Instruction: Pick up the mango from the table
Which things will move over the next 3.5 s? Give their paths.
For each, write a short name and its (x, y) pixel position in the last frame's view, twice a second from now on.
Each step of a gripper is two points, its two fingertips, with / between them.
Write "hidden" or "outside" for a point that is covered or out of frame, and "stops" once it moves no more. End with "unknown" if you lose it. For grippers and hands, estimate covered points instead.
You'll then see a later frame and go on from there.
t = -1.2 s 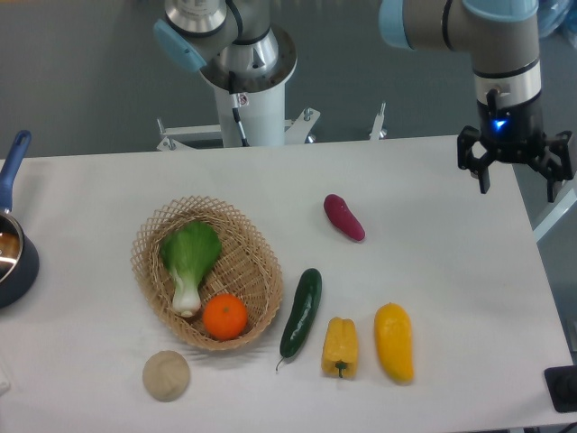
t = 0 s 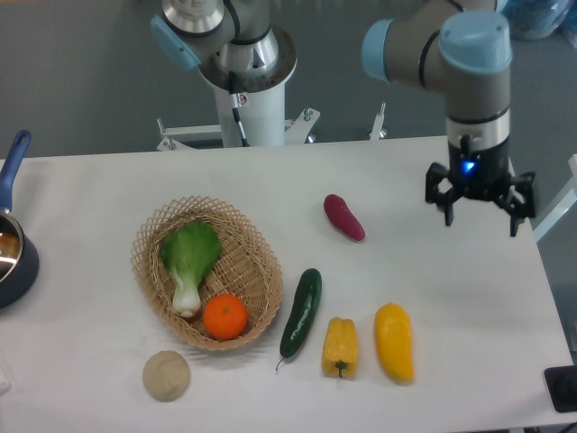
yellow mango: (394, 343) (394, 343) (394, 343) (394, 343) (394, 343) (394, 343) (394, 343) (410, 340)
gripper: (511, 230)/(452, 221) (469, 272)/(413, 263) (456, 297)/(402, 291) (439, 316)/(387, 314) (427, 331)/(376, 329) (420, 332)/(371, 330) (410, 332)/(375, 330) (409, 328)/(396, 327)

